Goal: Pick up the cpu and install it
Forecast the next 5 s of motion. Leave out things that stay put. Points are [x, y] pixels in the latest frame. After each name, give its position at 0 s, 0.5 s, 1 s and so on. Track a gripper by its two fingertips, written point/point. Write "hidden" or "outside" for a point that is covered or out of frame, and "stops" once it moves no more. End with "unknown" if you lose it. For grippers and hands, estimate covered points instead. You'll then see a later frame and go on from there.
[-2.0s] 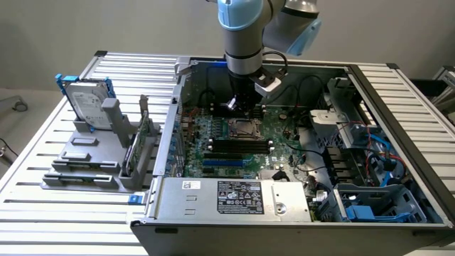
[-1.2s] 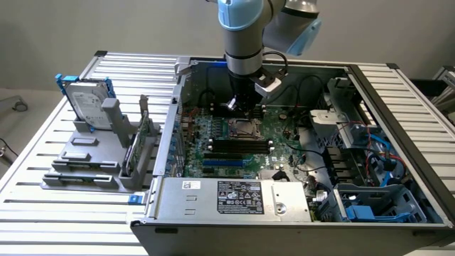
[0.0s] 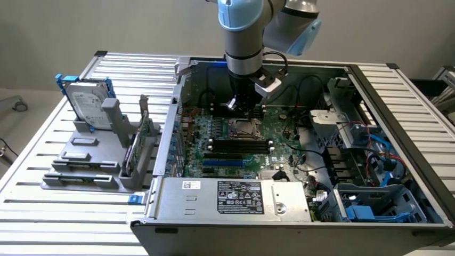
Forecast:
gripper: [249, 117]/[249, 117] [249, 117]/[250, 117] [250, 115]/[250, 115] [250, 116]/[250, 116] [250, 119]/[251, 119] [250, 120]/[250, 120] [247, 121]/[248, 121] [244, 121]/[245, 121] [243, 122]/[243, 122] [243, 125]/[243, 125] [242, 128]/[242, 128]

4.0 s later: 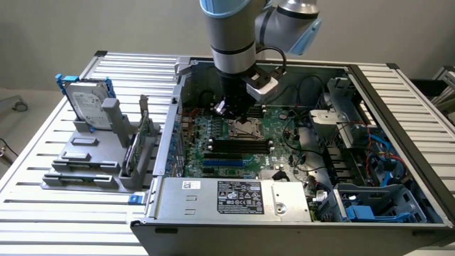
gripper: [243, 122]/[243, 122] [243, 125]/[243, 125] [242, 128]/[242, 128] [238, 129]/[238, 129] [236, 129]/[236, 129] [234, 129]/[234, 129] [232, 129]/[232, 129] [231, 129]/[231, 129] stops

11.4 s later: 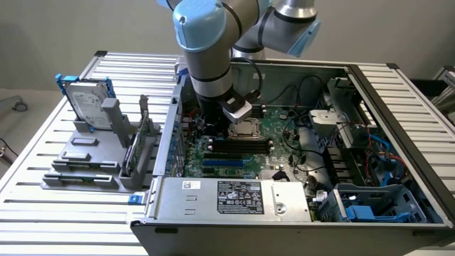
gripper: [225, 136]/[225, 136] [225, 137]/[225, 137] [225, 137]/[225, 137] [225, 137]/[225, 137] [225, 137]/[225, 137] [225, 135]/[225, 135] [225, 134]/[225, 134] [224, 132]/[224, 132] [224, 127]/[224, 127] [224, 123]/[224, 123] [224, 120]/[224, 120]

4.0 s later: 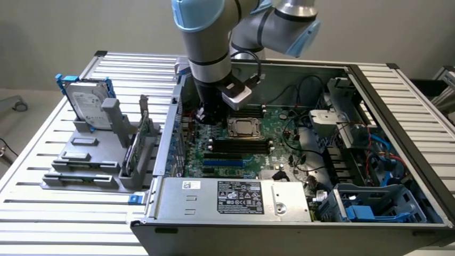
gripper: [224, 127]/[224, 127] [224, 123]/[224, 123] [224, 120]/[224, 120] [223, 118]/[224, 118] [223, 116]/[223, 116] stops

